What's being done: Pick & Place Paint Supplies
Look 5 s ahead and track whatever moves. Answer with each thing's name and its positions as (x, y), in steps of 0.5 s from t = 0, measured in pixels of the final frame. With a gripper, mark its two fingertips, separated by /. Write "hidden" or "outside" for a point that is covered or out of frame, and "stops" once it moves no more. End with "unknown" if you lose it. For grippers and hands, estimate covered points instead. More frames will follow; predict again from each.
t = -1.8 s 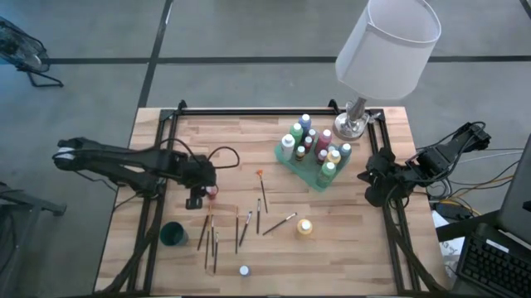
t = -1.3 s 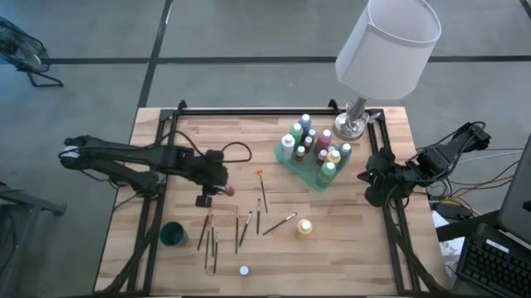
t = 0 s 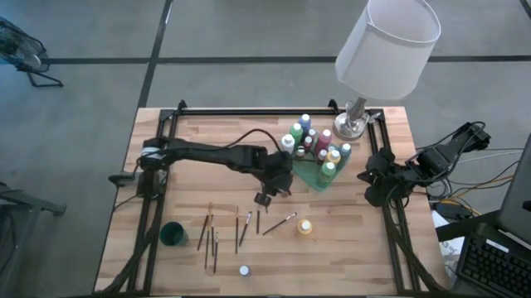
robot's left gripper: (285, 184)/(282, 191) (286, 182)/(283, 189) (288, 180)/(283, 191) (281, 169)/(275, 182) (254, 195)/(244, 208) (239, 238)/(227, 250) (241, 259)/(228, 270) (247, 265)/(235, 275) (250, 268)/(238, 278) (251, 270)/(240, 280) (251, 272)/(245, 278)

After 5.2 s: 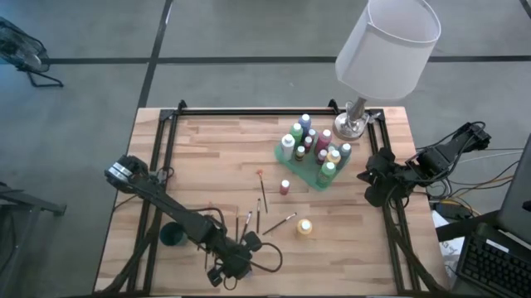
small purple paint bottle: (244, 271) (245, 271) (253, 246) (265, 198) (271, 167) (271, 170) stops
robot's left gripper: (251, 272)/(245, 278) (251, 272)/(245, 278) (258, 249)/(253, 256) (270, 188)/(267, 196) (275, 157)/(274, 163) (276, 164)/(274, 170) (276, 167)/(274, 173) (277, 164)/(274, 175) (264, 130)/(263, 145) (217, 102)/(220, 117) (187, 107)/(191, 120)

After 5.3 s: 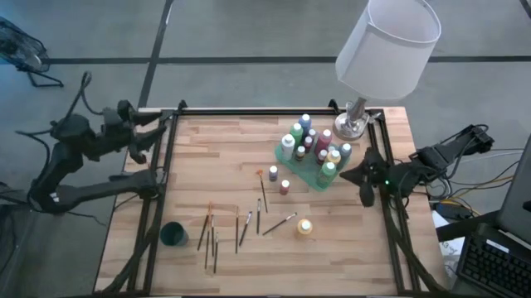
robot's left gripper: (177, 114)/(182, 127) (163, 124)/(167, 137) stops
robot's right gripper: (340, 176)/(340, 176) (326, 164)/(326, 164) (335, 104)/(335, 104) (307, 94)/(307, 94) (294, 134)/(294, 134) (277, 170)/(280, 162) (274, 181)/(278, 169) (279, 184)/(281, 170) (281, 190)/(283, 178) (283, 192)/(285, 180) (284, 189)/(285, 182)

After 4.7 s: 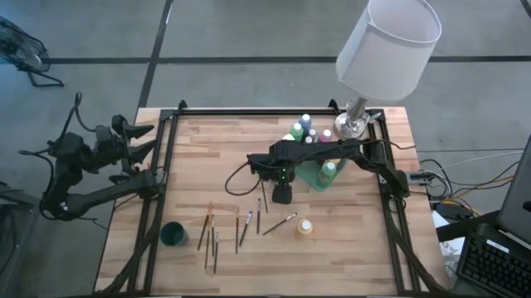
robot's right gripper: (283, 191)/(285, 181) (284, 188)/(285, 183) (285, 175)/(286, 169) (307, 151)/(309, 146) (311, 158)/(314, 153) (308, 159)/(311, 155) (311, 156)/(314, 152) (309, 153)/(312, 149) (308, 154)/(313, 147) (306, 146)/(309, 142) (291, 143)/(293, 140)

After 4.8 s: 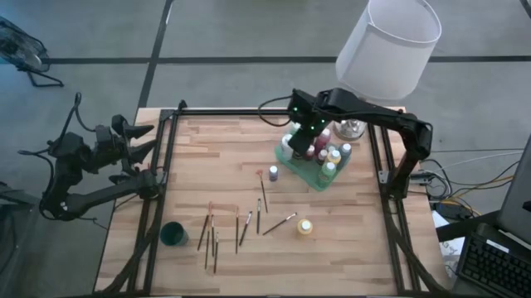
robot's right gripper: (301, 140)/(303, 137) (276, 152)/(279, 147) (269, 169)/(273, 161) (262, 169)/(266, 161) (265, 171)/(269, 163) (268, 172)/(272, 164) (269, 174)/(272, 166) (271, 175)/(274, 168) (274, 177)/(276, 171) (281, 170)/(284, 164) (307, 165)/(310, 159)

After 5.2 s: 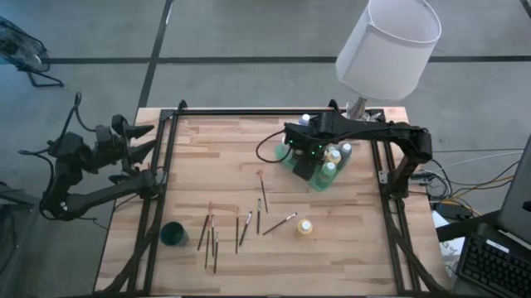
robot's right gripper: (306, 164)/(309, 159) (309, 163)/(312, 159) (313, 162)/(315, 157) (310, 163)/(315, 155) (307, 155)/(312, 148) (297, 162)/(299, 157) (310, 210)/(310, 206) (311, 224)/(312, 214) (306, 231)/(307, 217) stops

